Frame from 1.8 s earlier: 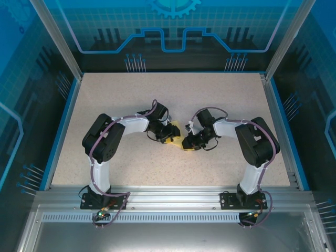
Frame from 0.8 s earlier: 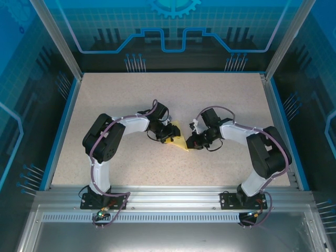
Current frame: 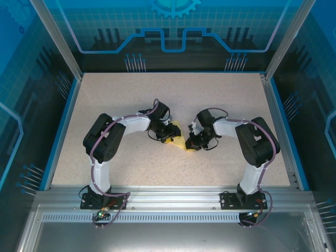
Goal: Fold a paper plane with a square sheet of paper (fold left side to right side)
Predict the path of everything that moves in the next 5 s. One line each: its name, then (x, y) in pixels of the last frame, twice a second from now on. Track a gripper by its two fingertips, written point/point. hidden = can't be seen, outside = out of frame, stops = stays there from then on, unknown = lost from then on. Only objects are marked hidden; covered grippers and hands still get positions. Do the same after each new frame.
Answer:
robot's left gripper: (172, 141)/(179, 137) (173, 134)/(180, 131) (179, 143)/(184, 141) (181, 144)/(185, 142) (180, 145)/(183, 143) (173, 142)/(176, 141) (161, 135)/(165, 133) (175, 143)/(180, 142) stops

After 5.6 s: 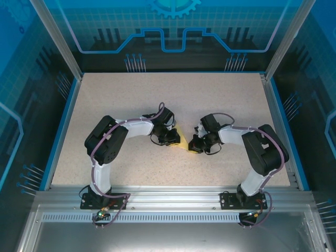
robot's left gripper: (176, 144)/(178, 143) (173, 143)/(178, 141) (159, 138)/(169, 133) (163, 141)/(171, 136) (168, 137)/(171, 136) (169, 134)/(172, 133) (169, 135)/(172, 134) (170, 133)/(172, 132) (170, 133)/(173, 131) (165, 132)/(174, 127) (161, 136)/(168, 131)
robot's right gripper: (189, 151)/(189, 151) (196, 152)/(199, 153) (186, 143)/(194, 144) (183, 146)/(191, 146) (188, 145)/(196, 143) (180, 146)/(188, 140) (179, 148)/(186, 142) (180, 147)/(186, 142) (181, 146)/(185, 143) (182, 145)/(183, 144) (181, 145)/(182, 145)

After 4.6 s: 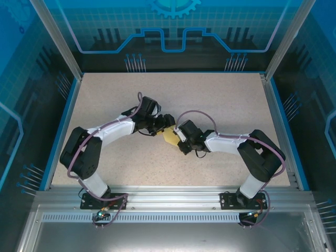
robot's left gripper: (163, 130)/(174, 125) (162, 137)/(169, 133) (169, 138)/(176, 134) stops
robot's right gripper: (181, 145)/(183, 144) (181, 145)/(182, 145) (181, 146)/(182, 145) (180, 143)/(181, 143) (179, 142)/(181, 142) (181, 137)/(184, 137) (180, 139)/(182, 139) (182, 138)/(182, 138) (183, 139)/(183, 139) (183, 138)/(184, 138) (180, 139)/(185, 138)

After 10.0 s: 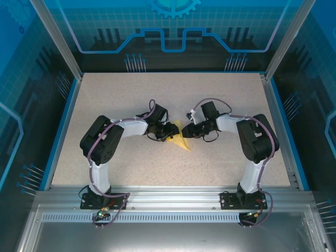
robot's left gripper: (172, 138)/(178, 135) (172, 138)/(178, 135) (172, 138)/(178, 135) (172, 138)/(177, 135) (172, 138)/(177, 135) (172, 138)/(177, 135) (172, 138)/(177, 135) (172, 138)/(177, 135) (171, 137)/(177, 134) (177, 127)/(183, 125) (176, 131)/(181, 129)

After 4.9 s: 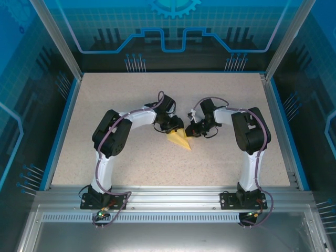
robot's right gripper: (185, 137)/(185, 137) (187, 134)/(189, 134) (184, 140)/(186, 140) (184, 142)/(186, 142) (185, 145)/(186, 145) (186, 146)/(187, 146) (187, 148)/(188, 149) (190, 154)/(191, 154) (187, 144)/(189, 144) (187, 147)/(188, 147) (187, 147)/(188, 147)

